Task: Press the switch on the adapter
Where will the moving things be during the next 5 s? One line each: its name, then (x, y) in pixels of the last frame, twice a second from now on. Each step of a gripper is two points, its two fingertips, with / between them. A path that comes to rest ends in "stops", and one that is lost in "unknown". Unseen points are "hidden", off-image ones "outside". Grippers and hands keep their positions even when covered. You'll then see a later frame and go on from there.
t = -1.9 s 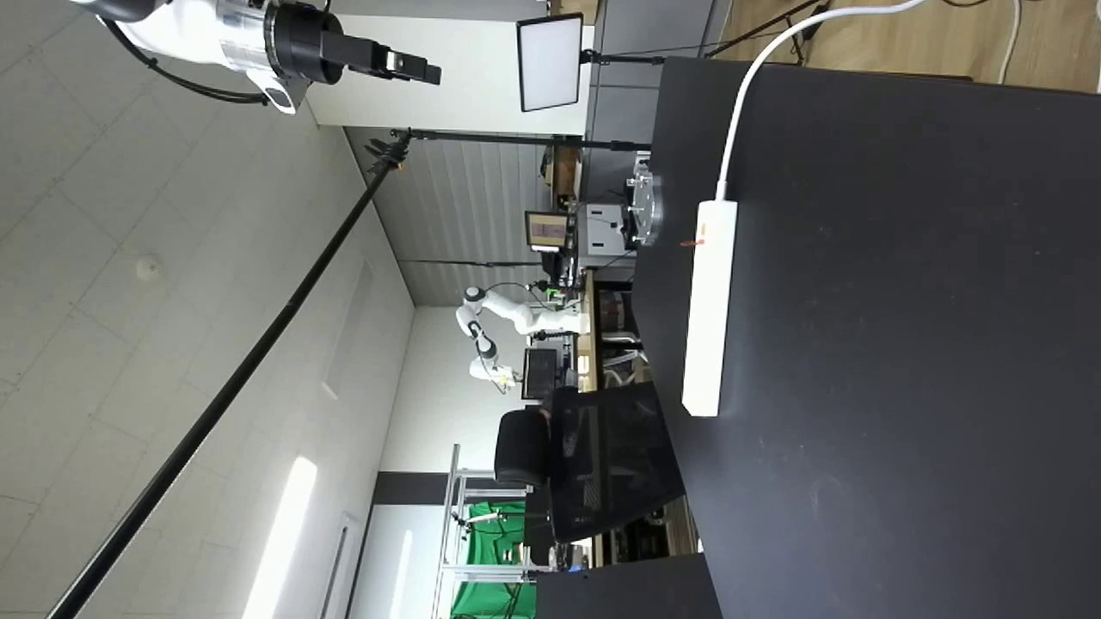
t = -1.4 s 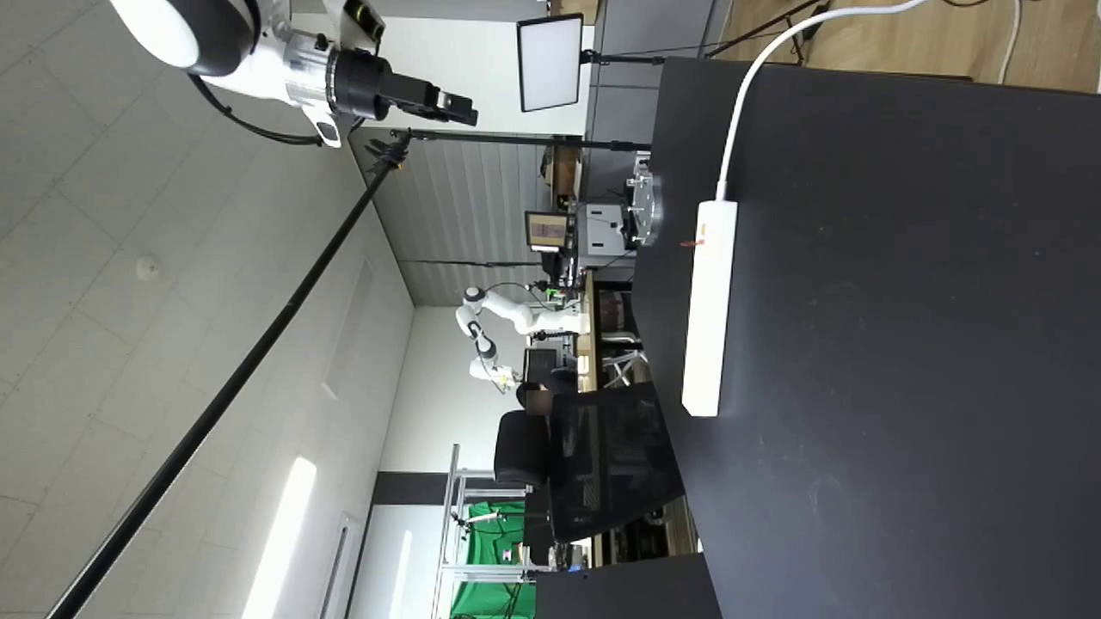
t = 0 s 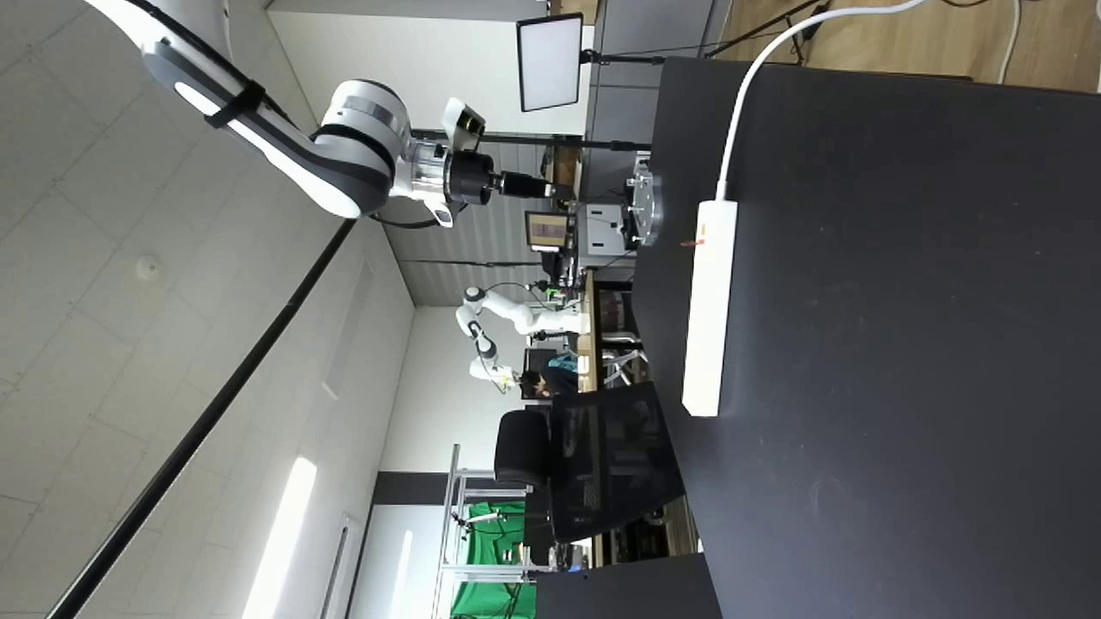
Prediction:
black robot gripper: (556, 191)/(554, 189) (567, 202)/(565, 200) (616, 234)/(614, 233) (673, 231)/(670, 229) (673, 222)/(671, 221) (676, 223)/(674, 221) (686, 230)/(683, 228) (688, 234)/(685, 232) stops

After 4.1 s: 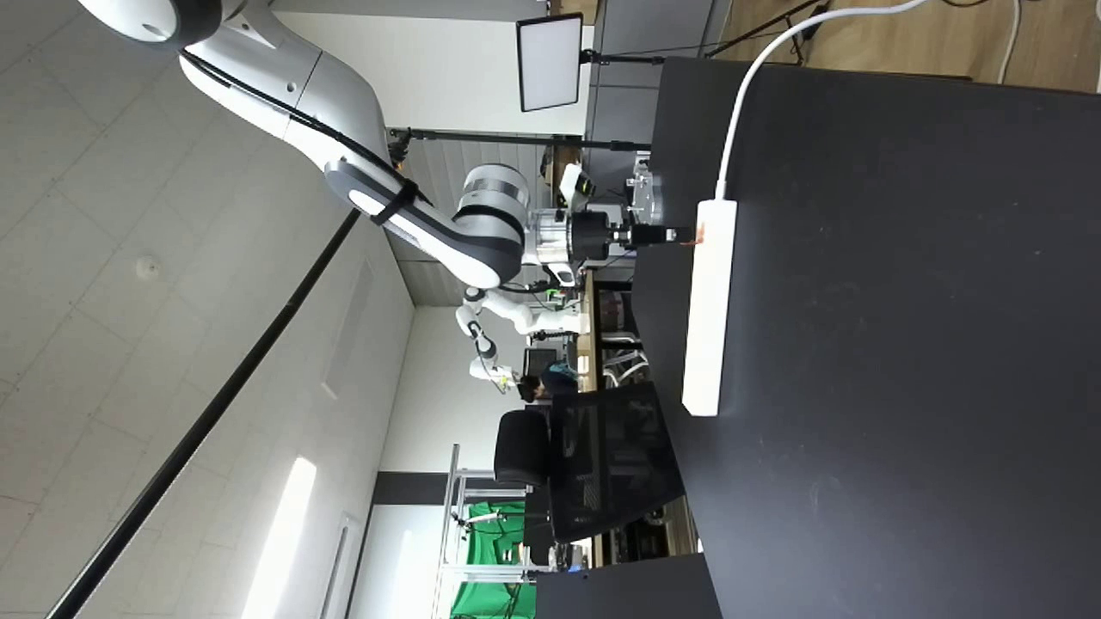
white power strip: (709, 308) (709, 308) (709, 308) (709, 307) (707, 310) (704, 316) (702, 320) (701, 321) (698, 325) (692, 337) (686, 346)
black robot gripper: (690, 236)/(686, 234) (692, 236)/(689, 234) (696, 236)/(692, 234) (700, 236)/(697, 234) (699, 240)/(696, 238) (698, 247)/(694, 244) (697, 250)/(693, 248) (696, 251)/(693, 249) (693, 258)/(690, 256) (687, 274)/(684, 270) (681, 286)/(678, 283)

